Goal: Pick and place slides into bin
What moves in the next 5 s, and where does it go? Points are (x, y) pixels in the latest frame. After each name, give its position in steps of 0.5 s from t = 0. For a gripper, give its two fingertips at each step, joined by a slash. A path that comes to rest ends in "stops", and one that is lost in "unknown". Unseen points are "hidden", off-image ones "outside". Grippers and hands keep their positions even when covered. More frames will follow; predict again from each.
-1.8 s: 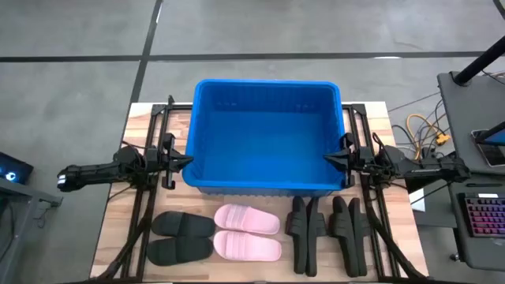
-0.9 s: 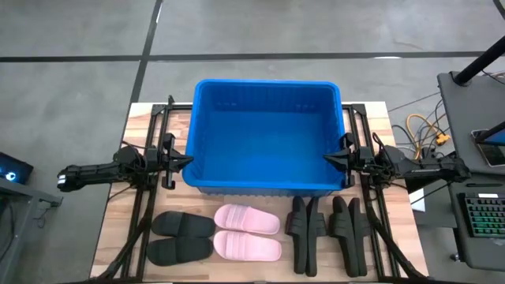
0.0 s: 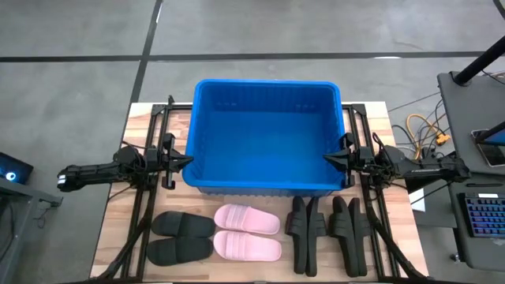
robot's left gripper: (198, 161)/(198, 161) (198, 161)/(198, 161) (198, 161)/(198, 161) (197, 160)/(197, 160) (169, 140)/(169, 140) (167, 127)/(167, 132) (194, 121)/(190, 132) (227, 157)/(225, 166) (214, 190)/(217, 195) (196, 221)/(205, 226) (179, 249)/(190, 250)
robot's right gripper: (323, 156)/(323, 156) (323, 156)/(323, 156) (324, 156)/(324, 156) (344, 136)/(344, 136) (352, 126)/(350, 124) (338, 123)/(337, 116) (330, 125)/(328, 114) (311, 134)/(312, 123) (308, 120)/(313, 108) (306, 124)/(311, 112) (305, 125)/(309, 113)

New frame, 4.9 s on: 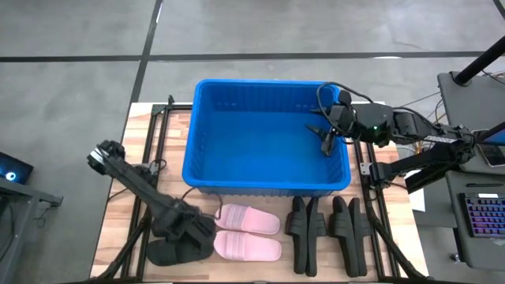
black slide sandal: (180, 251) (180, 251) (182, 255) (184, 260) (187, 265) (220, 239) (245, 187) (238, 135) (224, 131) (220, 132) (218, 132)
robot's left gripper: (182, 245)/(192, 247) (168, 261)/(179, 261) (162, 253)/(173, 252) (162, 248)/(168, 248) (168, 256)/(169, 256) (223, 241)/(223, 241) (248, 147)/(248, 147) (230, 113)/(230, 113) (227, 115)/(227, 115) (219, 117)/(219, 117) (225, 115)/(225, 115)

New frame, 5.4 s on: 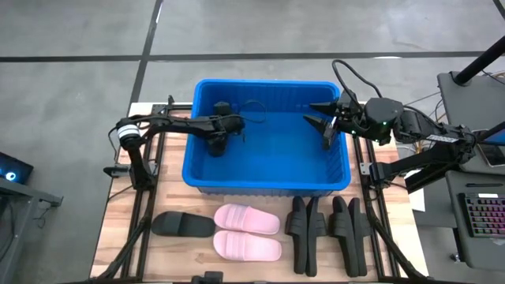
black slide sandal: (183, 224) (183, 224) (183, 224) (183, 224) (183, 224) (183, 224) (183, 224) (183, 224) (183, 224) (182, 223) (193, 211)
robot's left gripper: (222, 118)/(222, 118) (223, 117)/(223, 124) (220, 112)/(218, 129) (219, 111)/(222, 130) (219, 139)/(230, 147) (213, 200)/(227, 206) (175, 227)/(197, 233) (170, 216)/(190, 223) (165, 215)/(183, 223) (165, 215)/(180, 221) (169, 216)/(172, 218)

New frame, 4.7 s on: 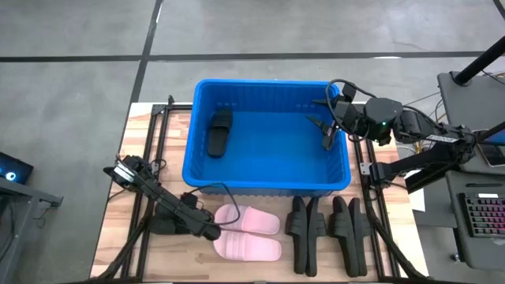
black slide sandal: (181, 222) (201, 204) (222, 185) (242, 166) (233, 148) (223, 131) (220, 128) stops
robot's left gripper: (166, 215)/(177, 219) (169, 217)/(170, 217) (218, 217)/(218, 217) (243, 139)/(243, 139) (239, 109)/(239, 109) (228, 114)/(228, 114) (222, 113)/(222, 113) (222, 111)/(222, 112) (218, 106)/(217, 119) (216, 103)/(213, 121) (215, 104)/(219, 123)

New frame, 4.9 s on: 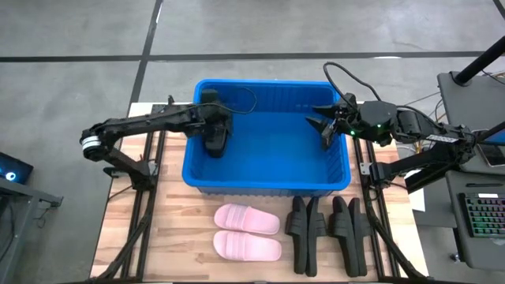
pink slide sandal: (247, 247) (247, 247) (247, 247) (247, 247) (247, 247) (246, 248) (244, 251) (247, 257) (248, 224) (246, 163) (246, 128)
robot's left gripper: (216, 102)/(216, 121) (214, 144)/(227, 156) (222, 192)/(242, 197) (232, 230)/(253, 234) (231, 239)/(251, 244) (223, 238)/(242, 244) (227, 242)/(233, 245) (229, 245)/(229, 245) (262, 192)/(262, 192) (245, 115)/(245, 115) (252, 109)/(252, 109)
robot's right gripper: (307, 118)/(312, 109) (318, 100)/(327, 90) (321, 92)/(331, 83) (320, 92)/(330, 84) (319, 94)/(329, 85) stops

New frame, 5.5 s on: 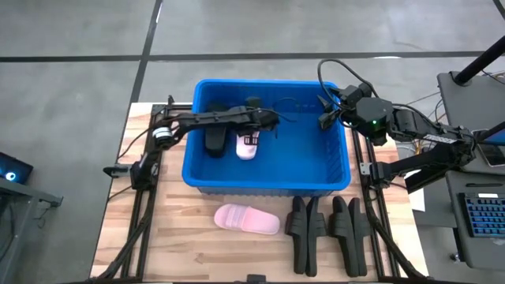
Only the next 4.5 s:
robot's left gripper: (254, 118)/(254, 118) (248, 115)/(248, 115) (248, 117)/(248, 117) (242, 115)/(240, 125) (237, 119)/(237, 135) (253, 132)/(259, 148) (257, 166)/(266, 180) (252, 210)/(266, 220) (236, 218)/(253, 224) (231, 216)/(248, 221)
robot's right gripper: (318, 96)/(328, 89) (318, 96)/(328, 89) (318, 96)/(328, 89) (318, 96)/(328, 89) (318, 96)/(328, 89) (317, 98)/(326, 90) (318, 102)/(327, 93) (318, 104)/(327, 95) (317, 106)/(326, 97) (315, 107)/(324, 98)

